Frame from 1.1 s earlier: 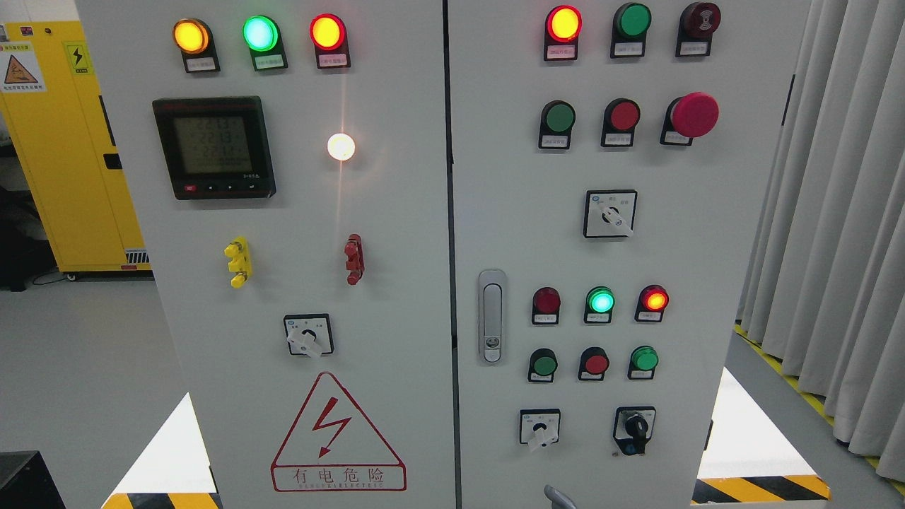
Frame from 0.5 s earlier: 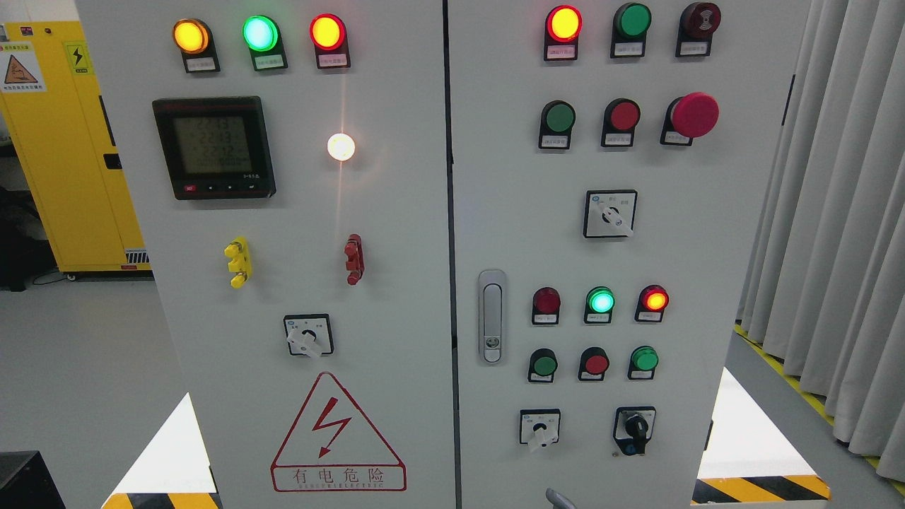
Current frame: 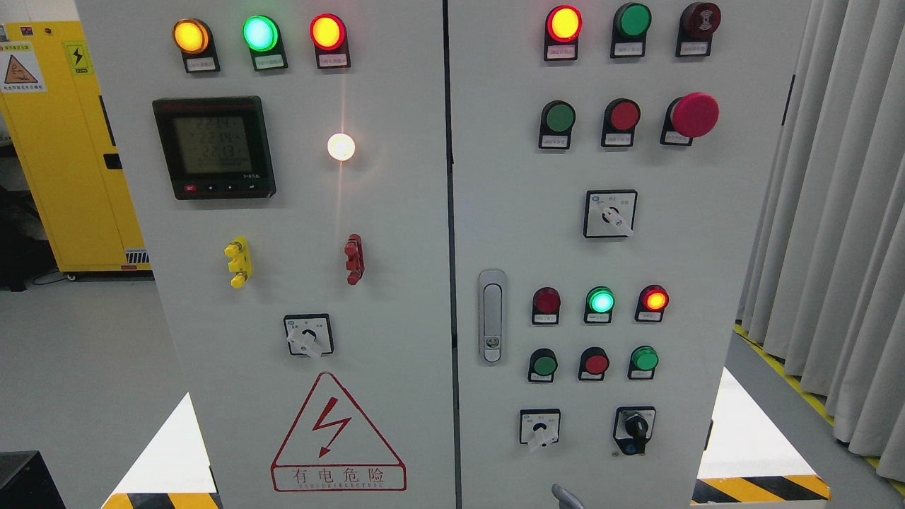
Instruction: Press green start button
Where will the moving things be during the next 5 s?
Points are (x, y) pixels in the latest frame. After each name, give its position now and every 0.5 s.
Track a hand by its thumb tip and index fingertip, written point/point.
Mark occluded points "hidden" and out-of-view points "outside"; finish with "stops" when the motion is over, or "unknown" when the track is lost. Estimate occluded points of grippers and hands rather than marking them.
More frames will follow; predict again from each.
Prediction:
robot hand: (554, 508)/(554, 488) (561, 508)/(564, 480) (567, 506)/(568, 463) (571, 501)/(572, 445) (576, 497)/(575, 426) (581, 476)/(575, 406) (585, 450)/(574, 385) (578, 445)/(565, 382) (570, 441)/(555, 379) (565, 439)/(549, 376) (563, 437)/(546, 373)

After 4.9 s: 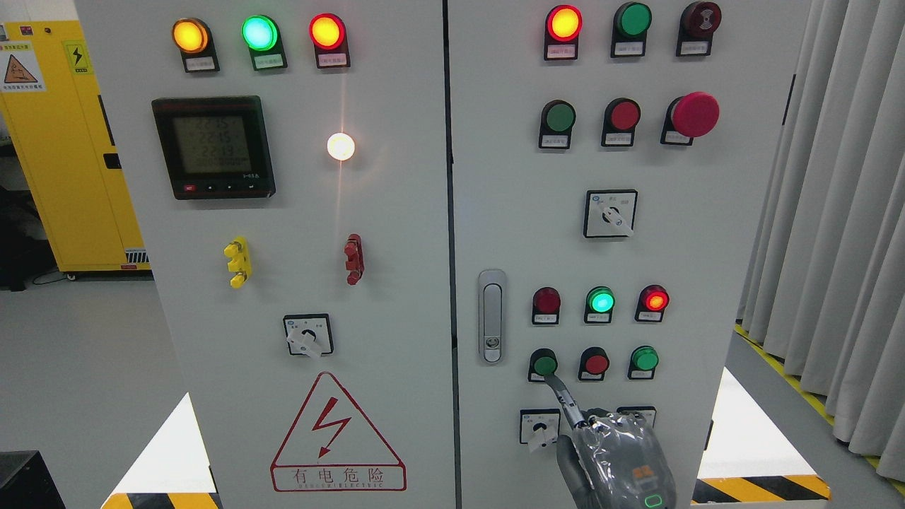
robot hand: (563, 437)/(546, 373) (561, 436)/(546, 373) (561, 433)/(546, 372) (561, 430)/(547, 370) (561, 428)/(546, 369) (561, 428)/(546, 369) (560, 428)/(546, 369) (562, 433)/(549, 371) (563, 438)/(554, 374) (560, 448)/(560, 382) (560, 467)/(568, 396)

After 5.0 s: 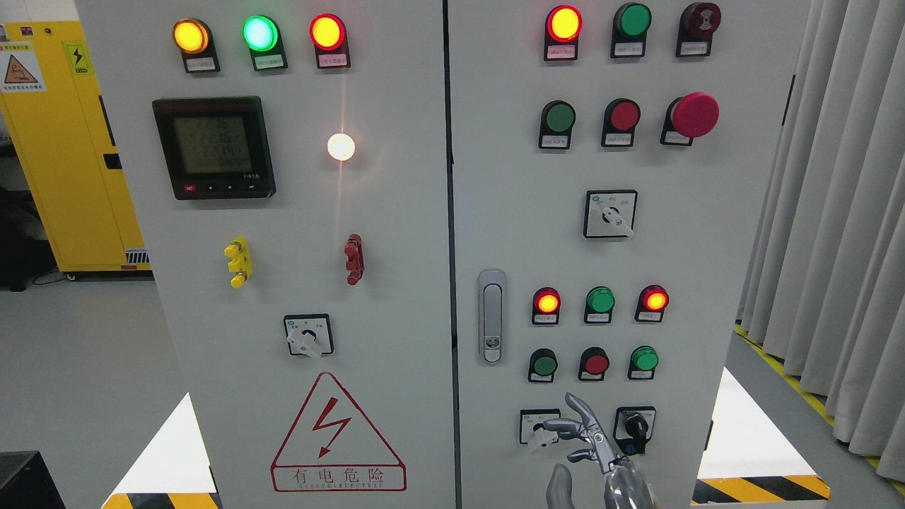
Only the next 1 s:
robot hand: (560, 467)/(568, 396) (556, 467)/(568, 392) (533, 491)/(553, 413)

